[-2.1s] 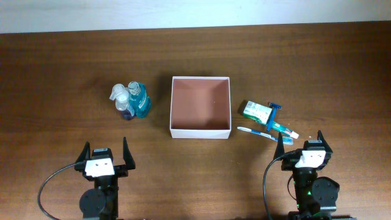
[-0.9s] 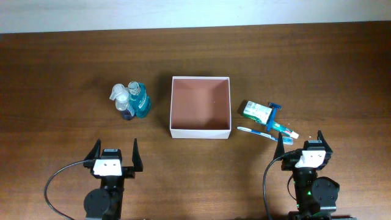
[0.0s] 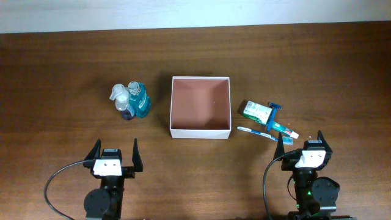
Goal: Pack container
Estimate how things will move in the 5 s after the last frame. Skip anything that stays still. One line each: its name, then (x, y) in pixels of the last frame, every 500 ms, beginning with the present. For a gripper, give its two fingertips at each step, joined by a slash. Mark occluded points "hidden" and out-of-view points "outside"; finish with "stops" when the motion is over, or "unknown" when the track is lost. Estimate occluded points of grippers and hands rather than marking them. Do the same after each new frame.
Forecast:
robot's left gripper: (101, 140)/(134, 139) (101, 140)/(134, 139) (101, 140)/(134, 139) (101, 140)/(134, 139) (101, 140)/(135, 140) (133, 133)/(163, 152) (119, 112)/(154, 131) (122, 89)/(155, 97) (130, 86)/(149, 89) (127, 76)/(149, 79) (124, 73)/(152, 77)

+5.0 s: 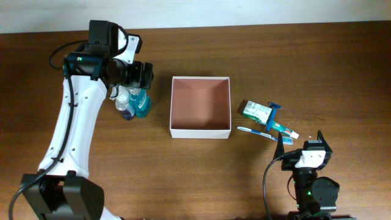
robot's left gripper: (124, 73)/(152, 77) (125, 77)/(152, 80) (129, 80)/(151, 83) (131, 82)/(149, 84) (131, 86)/(149, 88) (132, 86)/(146, 88) (133, 87)/(144, 88) (132, 84)/(142, 85) (132, 84)/(141, 86) stops

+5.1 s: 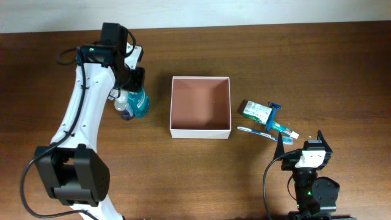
teal mouthwash bottle: (138, 100) (143, 81) (157, 70) (174, 71) (190, 73) (195, 75) (191, 75) (188, 76) (187, 76) stops
robot's left gripper: (131, 84)/(140, 86) (135, 69)/(144, 71) (151, 49)/(161, 52) (178, 52)/(187, 60) (198, 58)/(204, 66) (195, 58)/(201, 65) (187, 57)/(192, 64) (192, 61)/(196, 69) (191, 60)/(195, 69) (189, 51)/(198, 73) (193, 50)/(204, 74)

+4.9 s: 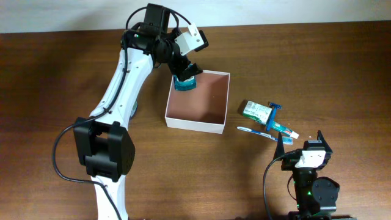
robot's left gripper: (191, 46)/(203, 71) (196, 69)/(205, 90) (185, 91)/(186, 92) (160, 84)/(160, 84) (156, 108)/(156, 108) (160, 104)/(160, 104) (179, 104)/(179, 104) (178, 105)/(178, 105) (177, 110)/(177, 110) (177, 112)/(177, 112) (176, 116)/(176, 116)

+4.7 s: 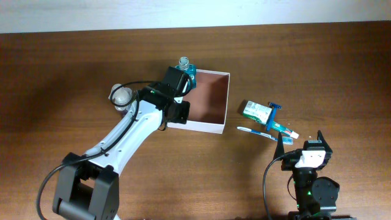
robot's left gripper: (176, 113)/(176, 113) (179, 119)/(179, 119) (184, 123)/(184, 123) (183, 121)/(183, 121) (155, 106)/(155, 106) (100, 104)/(128, 94) (97, 87)/(129, 87) (106, 82)/(136, 89) (113, 85)/(135, 89) (116, 90)/(133, 94) (121, 91)/(129, 93)

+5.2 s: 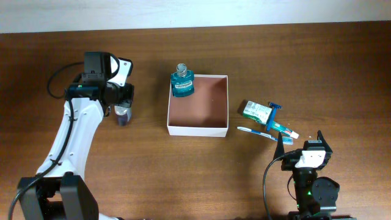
clear pump bottle with purple liquid: (123, 108) (132, 99) (154, 97) (176, 100) (183, 103) (181, 105) (180, 108) (178, 110) stops
robot's left gripper: (121, 91)/(129, 93) (119, 84)/(126, 85) (147, 80)/(154, 82) (178, 80)/(184, 82) (180, 84)/(186, 86) (180, 86)/(186, 88) (176, 87)/(182, 88) (171, 86)/(187, 90) (149, 82)/(170, 87) (92, 88)/(129, 89) (91, 88)/(128, 89)

